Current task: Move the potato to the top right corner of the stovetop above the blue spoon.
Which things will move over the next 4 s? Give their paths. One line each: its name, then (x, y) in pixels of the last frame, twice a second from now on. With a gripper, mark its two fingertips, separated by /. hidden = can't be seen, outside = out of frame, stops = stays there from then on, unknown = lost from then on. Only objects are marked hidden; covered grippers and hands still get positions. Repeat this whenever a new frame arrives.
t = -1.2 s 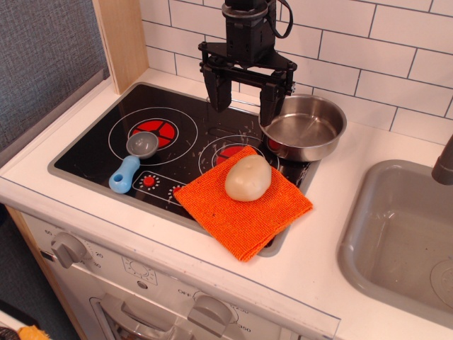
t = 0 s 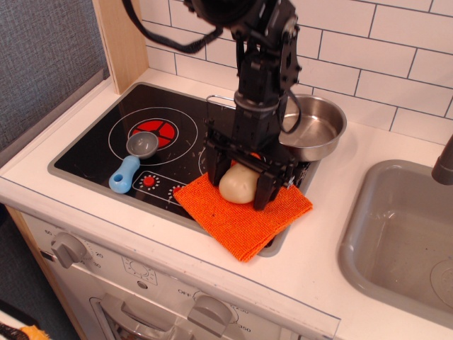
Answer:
beige potato: (242, 181) (242, 147) (242, 113) (213, 89) (166, 72) (159, 80) (150, 84) stops
black robot gripper: (215, 183)/(260, 208) (216, 152)/(261, 173) (217, 121)/(262, 137) (189, 98)/(233, 111) (143, 80)/(185, 91) (138, 91)/(178, 99) (129, 98)/(169, 104) (128, 80)/(170, 89) (130, 60)/(171, 72)

